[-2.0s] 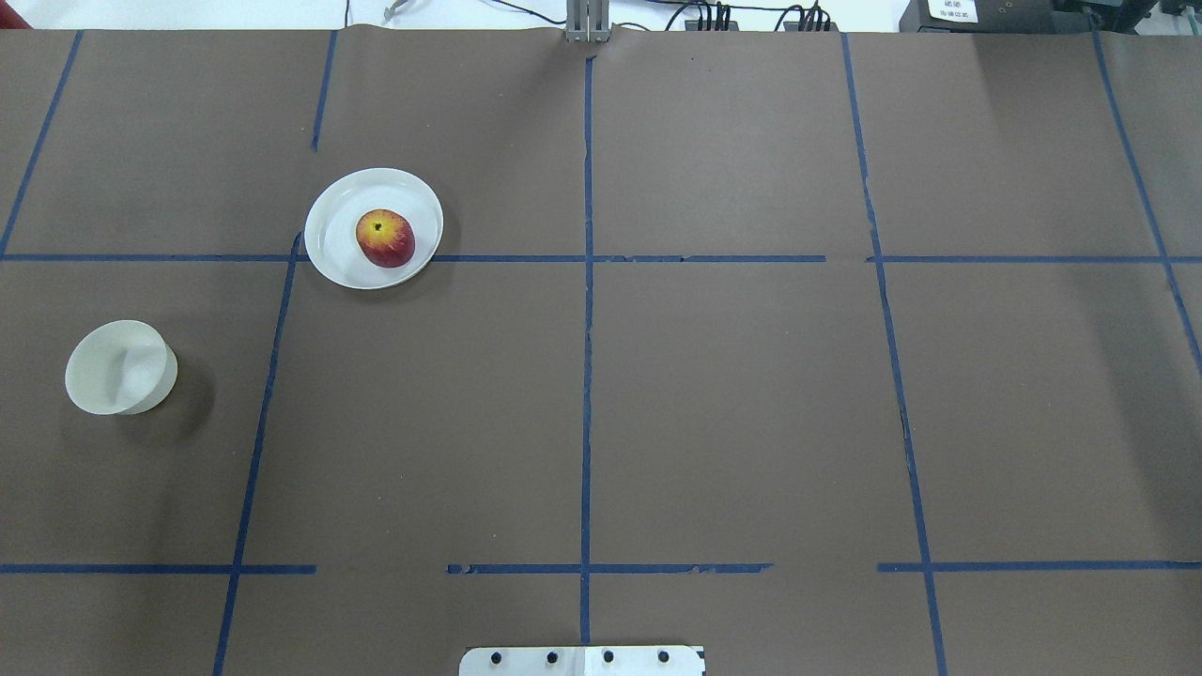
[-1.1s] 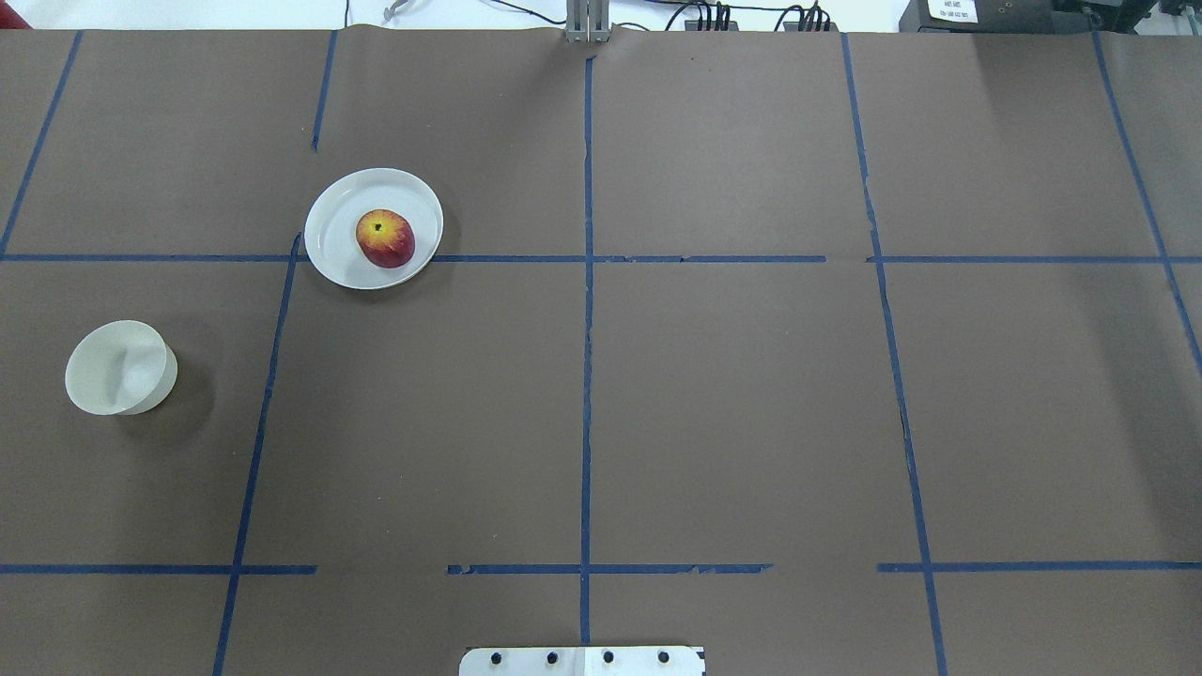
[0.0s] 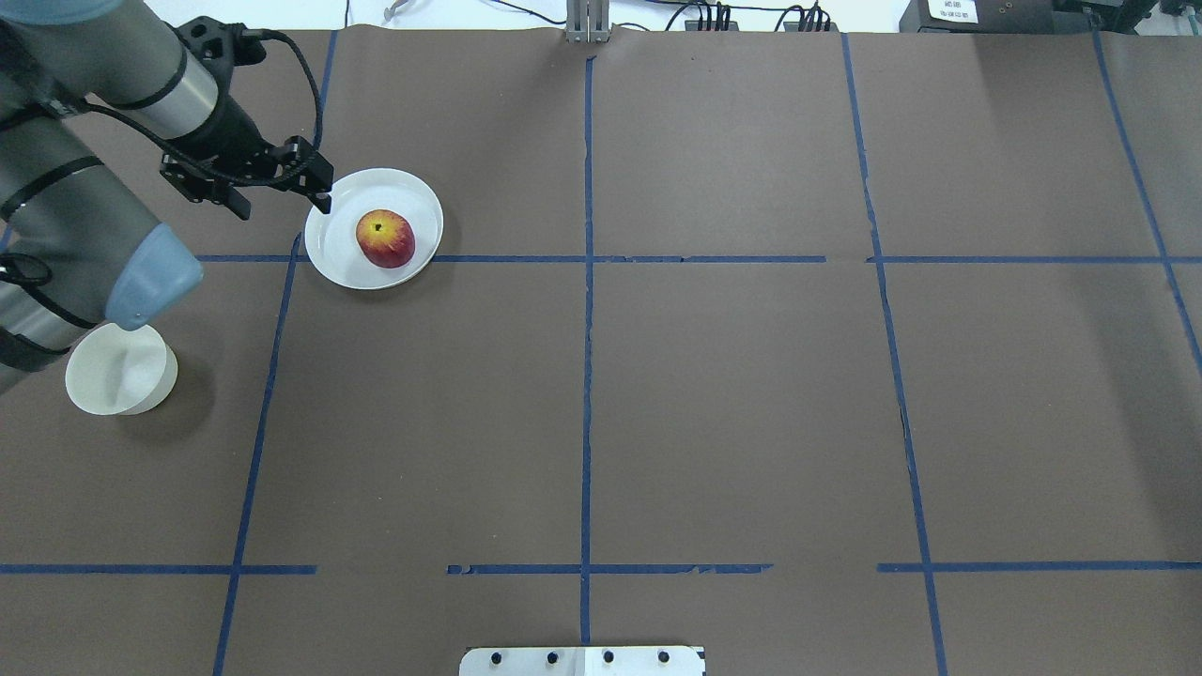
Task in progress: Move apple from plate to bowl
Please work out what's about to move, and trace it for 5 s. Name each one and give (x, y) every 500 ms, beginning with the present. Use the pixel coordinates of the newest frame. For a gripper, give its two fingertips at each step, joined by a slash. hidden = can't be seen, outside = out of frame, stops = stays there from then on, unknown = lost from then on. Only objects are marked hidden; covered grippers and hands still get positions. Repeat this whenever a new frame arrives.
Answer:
red and yellow apple: (385, 238) (385, 238) (385, 238) (385, 238) (385, 240) (364, 214) (277, 223) (148, 299) (93, 342) stops
robot's left gripper: (251, 211)/(324, 206) (325, 223)/(395, 216) (348, 235)/(414, 228) (352, 244)/(416, 238) (355, 250)/(416, 244) (352, 225)/(402, 220) (261, 223)/(317, 223) (129, 303)/(186, 303) (65, 352)/(121, 352) (81, 351)/(135, 351) (81, 353)/(136, 353)

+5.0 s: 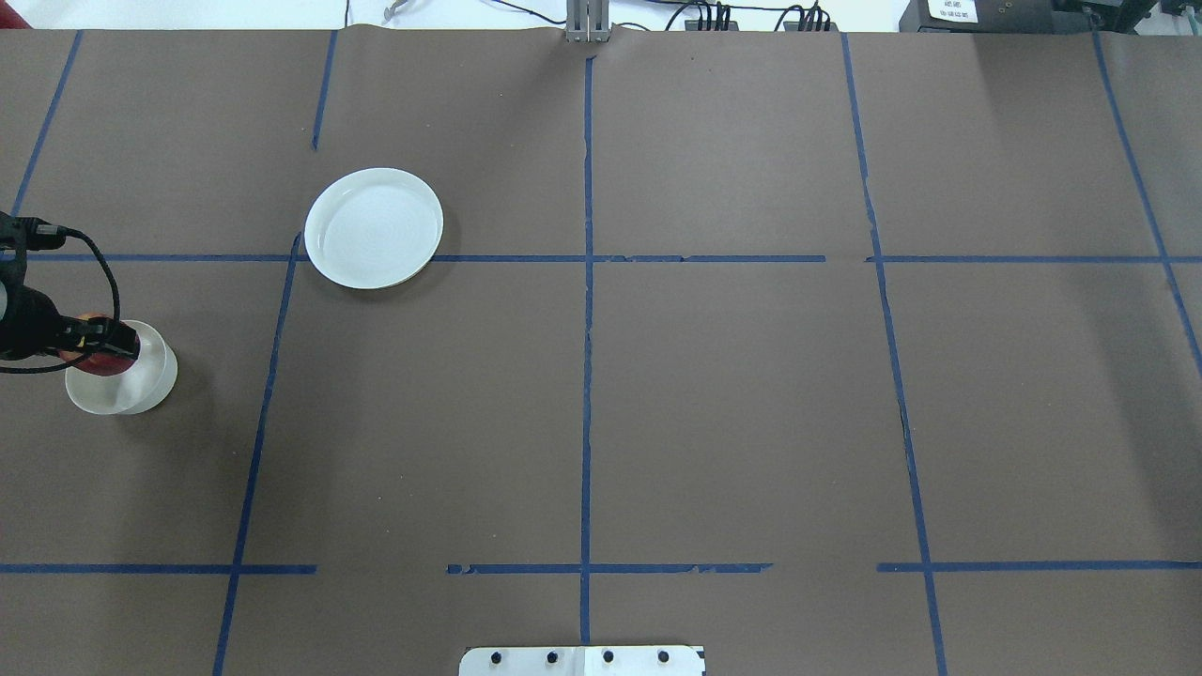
red and yellow apple: (100, 346) (96, 358) (121, 365) stops
robot's left gripper: (81, 353)/(136, 353) (76, 364)/(131, 364) (66, 366)/(134, 366) (78, 356)/(148, 356) outside/(54, 268) outside outside outside outside stops

